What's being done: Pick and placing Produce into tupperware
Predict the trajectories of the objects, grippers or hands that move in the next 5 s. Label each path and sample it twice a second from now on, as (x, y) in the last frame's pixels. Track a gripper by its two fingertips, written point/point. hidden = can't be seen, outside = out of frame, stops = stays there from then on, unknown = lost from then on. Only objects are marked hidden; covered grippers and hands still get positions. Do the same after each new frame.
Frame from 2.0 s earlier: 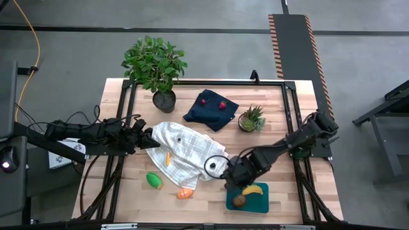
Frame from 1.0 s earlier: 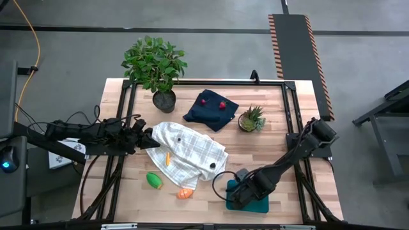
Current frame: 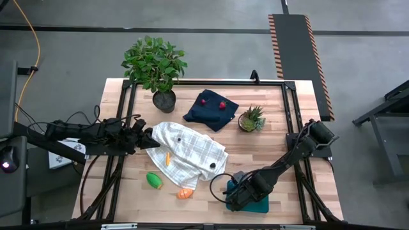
robot's left gripper: (160, 146)/(160, 146) (160, 146)/(160, 146) (160, 146)/(160, 146) (157, 151)/(157, 151) (154, 147)/(154, 147) (153, 131)/(153, 131) (170, 140)/(170, 142) (175, 138)/(176, 144) (177, 136)/(177, 141) (175, 135)/(175, 139) (178, 134)/(178, 139)
robot's right gripper: (241, 200)/(244, 199) (239, 203)/(243, 201) (237, 203)/(241, 201) (208, 190)/(211, 187) (181, 156)/(183, 152) (199, 129)/(202, 126) (209, 119)/(212, 116) (224, 113)/(227, 109) (225, 117)/(228, 113) stops

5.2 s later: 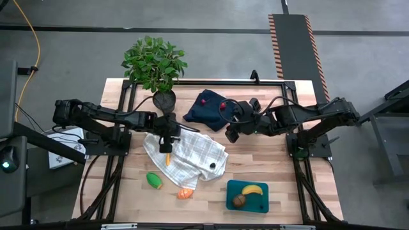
small dark blueberry: (179, 139) (179, 139) hidden hidden hidden hidden hidden hidden hidden (213, 133) (214, 134)
robot's left gripper: (179, 134)/(179, 139) (180, 137)/(180, 142) (180, 138)/(179, 142) (180, 139)/(179, 143) (177, 139)/(177, 144) (179, 139)/(179, 142) (186, 136)/(186, 139) (198, 131)/(197, 134) (207, 126)/(207, 129) (214, 127)/(214, 131) (216, 133)/(215, 136)
robot's right gripper: (225, 117)/(228, 113) (225, 117)/(229, 113) (226, 117)/(229, 113) (226, 117)/(229, 113) (227, 117)/(230, 113) (227, 116)/(230, 112) (232, 109)/(236, 106) (250, 115)/(253, 113) (237, 128)/(237, 127) (229, 132)/(228, 132) (222, 135)/(220, 136)

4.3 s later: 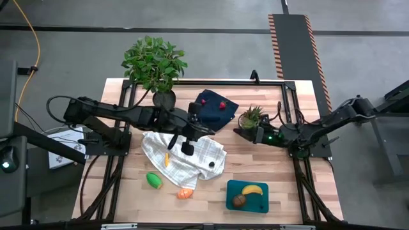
robot's right gripper: (233, 130)/(233, 130) (224, 136)/(222, 136) (219, 137)/(217, 136) (220, 136)/(217, 136) (221, 134)/(217, 134) (218, 136)/(214, 135) stops

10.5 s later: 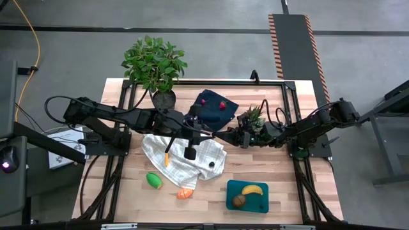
small dark blueberry: (214, 134) (214, 135) (214, 135) (214, 135) (213, 135) (213, 135) (213, 134) (213, 136) (213, 139) (220, 147) (228, 162)
robot's left gripper: (216, 133)/(215, 137) (216, 133)/(216, 137) (216, 133)/(216, 137) (216, 133)/(215, 137) (216, 133)/(215, 137) (216, 133)/(215, 137) (216, 133)/(215, 140) (216, 127)/(215, 139) (199, 123)/(198, 133) (185, 130)/(184, 137) (181, 134)/(180, 142)
robot's right gripper: (214, 135)/(213, 134) (215, 135)/(213, 135) (215, 135)/(213, 134) (213, 135)/(212, 135) (213, 135)/(212, 134) (213, 134)/(212, 134) (213, 134)/(212, 134) (213, 134)/(212, 134) (213, 138)/(213, 137) (219, 146)/(219, 146) (229, 162)/(229, 162)

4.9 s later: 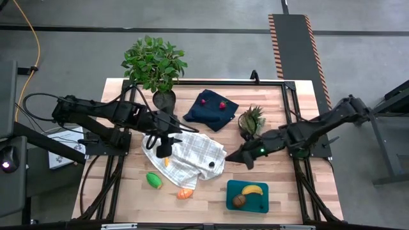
small dark blueberry: (227, 159) (233, 176) hidden hidden hidden hidden hidden (233, 185) stops
robot's left gripper: (182, 133)/(182, 140) (173, 144)/(172, 152) (162, 154)/(159, 162) (156, 157)/(154, 166) (154, 159)/(152, 167) (155, 161)/(153, 169) (157, 158)/(156, 166) (160, 160)/(160, 167) (162, 158)/(162, 165) stops
robot's right gripper: (226, 160)/(226, 159) (232, 176)/(233, 175) (235, 195)/(236, 195) (237, 196)/(237, 195) (239, 191)/(240, 190) (238, 193)/(242, 191) (226, 185)/(230, 183) (212, 167)/(216, 163) (215, 163)/(217, 158) (214, 166)/(213, 161) (212, 167)/(211, 162)

